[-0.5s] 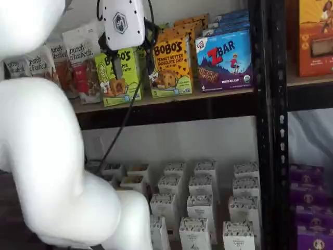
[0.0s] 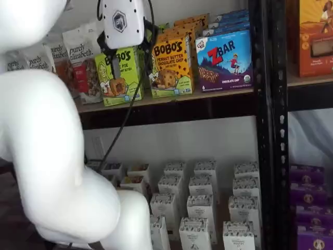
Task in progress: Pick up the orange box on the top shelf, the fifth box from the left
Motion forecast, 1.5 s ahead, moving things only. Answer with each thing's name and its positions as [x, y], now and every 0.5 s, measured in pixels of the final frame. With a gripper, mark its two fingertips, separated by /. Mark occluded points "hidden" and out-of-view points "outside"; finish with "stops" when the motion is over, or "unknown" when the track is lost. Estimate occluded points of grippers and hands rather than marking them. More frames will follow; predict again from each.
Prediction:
gripper: [120, 76]/[150, 73] [128, 70]/[157, 66] [143, 58]/[171, 52] [153, 49]/[180, 43]

